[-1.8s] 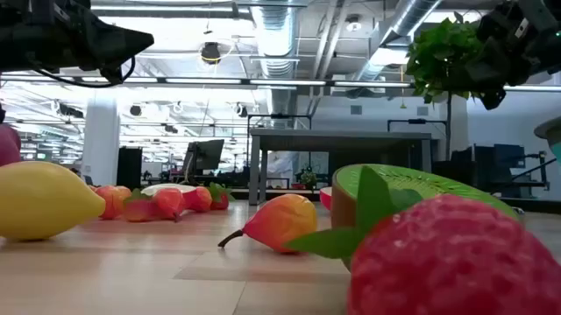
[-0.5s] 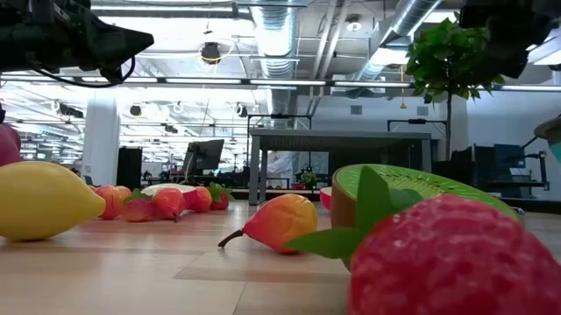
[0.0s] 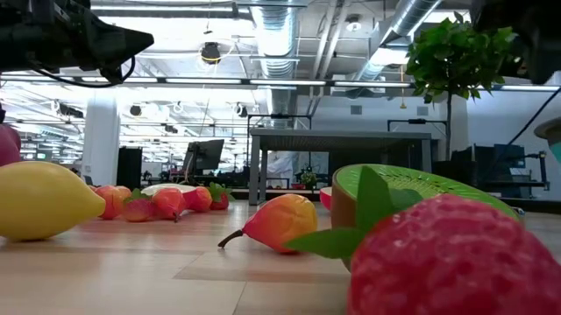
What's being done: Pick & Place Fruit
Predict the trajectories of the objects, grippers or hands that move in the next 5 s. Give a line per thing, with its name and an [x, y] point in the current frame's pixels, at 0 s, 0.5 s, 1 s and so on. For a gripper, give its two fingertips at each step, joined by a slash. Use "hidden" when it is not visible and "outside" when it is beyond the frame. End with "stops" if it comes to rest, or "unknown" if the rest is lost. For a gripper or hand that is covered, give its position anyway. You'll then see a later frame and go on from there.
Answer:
teal collapsible colander: [554, 143] [554, 143] [554, 143] [554, 143] [554, 143] [554, 143] [554, 143] [553, 143] [551, 144] [550, 137] [535, 68]
robot's right gripper: [539, 86]/[539, 86] outside/[554, 110] outside outside outside outside/[559, 155] outside outside outside outside outside

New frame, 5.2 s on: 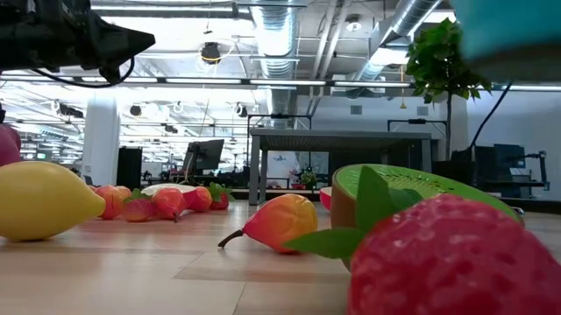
teal collapsible colander: [524, 26] [466, 16] [406, 31] [382, 44] [370, 47] [370, 47] [368, 71] [345, 82] [331, 52] stops
robot's left gripper: [156, 40]/[156, 40] [176, 32]/[176, 32] outside outside outside outside/[299, 2] outside/[295, 10] [283, 33]/[265, 44] [288, 37]/[274, 47] stops
robot's right gripper: [529, 32]/[529, 33] [448, 28]/[448, 29] [411, 57]/[412, 57] [397, 67]/[397, 68] [389, 70]/[389, 71] [390, 70]/[390, 71] [390, 89]/[390, 90] [364, 106]/[364, 107] [352, 79]/[352, 80] stops

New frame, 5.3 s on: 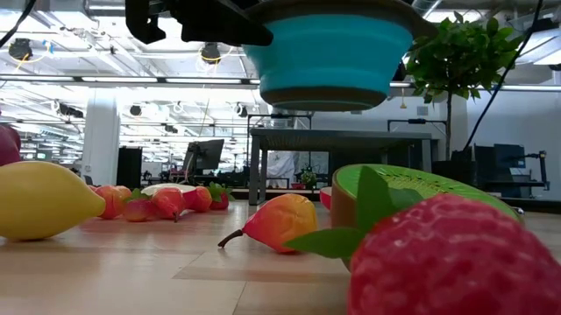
teal collapsible colander: [328, 50] [326, 49] [324, 42] [324, 40] [317, 49] [314, 62] [311, 68] [309, 57] [297, 40] [288, 30] [293, 33]
robot's left gripper: [288, 36]/[274, 44] [285, 39]/[276, 45] [284, 33]/[280, 35] [283, 33]/[280, 35] [279, 35]/[277, 36] [278, 38]/[276, 38] [282, 44]/[280, 45] [284, 27]/[283, 27] outside [288, 4]/[288, 5] [284, 22]/[284, 23]
robot's right gripper: [349, 75]/[349, 76] [346, 72]/[346, 73] [346, 73]/[346, 74] [346, 70]/[348, 74] [344, 69]/[349, 79] [332, 2]/[334, 17] outside outside [455, 31]/[454, 31] [468, 47]/[468, 47] [463, 46]/[463, 46]

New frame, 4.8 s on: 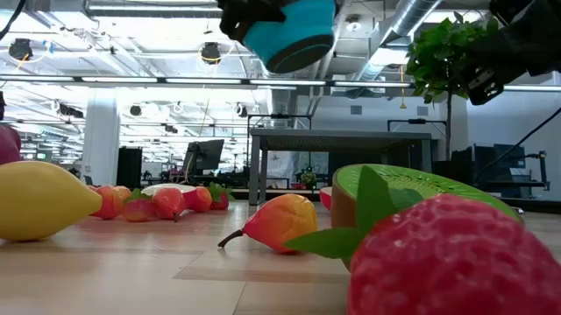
teal collapsible colander: [286, 26] [304, 44] [300, 91] [293, 103] [286, 115] stops
robot's left gripper: [284, 19]/[284, 20] [303, 37]/[303, 38] [298, 80]/[298, 81] [294, 89]/[294, 90] [285, 108]/[285, 110] [290, 104]/[290, 108] [299, 94]/[297, 104] [310, 66]/[309, 80] [308, 2]/outside outside outside

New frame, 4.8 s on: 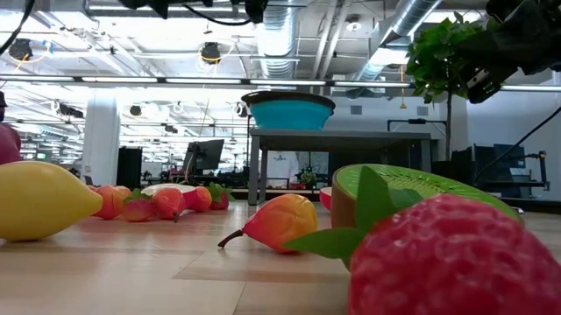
robot's right gripper: [455, 52]/[455, 52] [453, 51]/[453, 51] [446, 50]/[446, 50] [434, 58]/[434, 58] [427, 70]/[427, 70] [416, 86]/[416, 86] [394, 96]/[394, 96] [405, 121]/[405, 121] [399, 141]/[399, 141] [398, 146]/[397, 148] [404, 137]/[392, 155]

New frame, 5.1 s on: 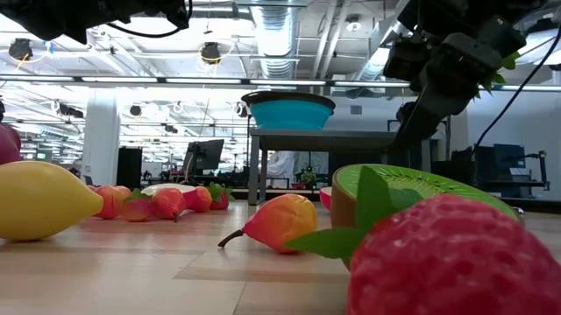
robot's right gripper: [405, 137]/[392, 155] [405, 135]/[391, 156] [399, 163]/[386, 177] [394, 208]/[383, 213] [388, 209]/[378, 214] [395, 213]/[385, 216] [400, 216]/[390, 219] [396, 210]/[390, 214] [409, 179]/[401, 186] [427, 183]/[418, 188] [427, 162]/[425, 170]

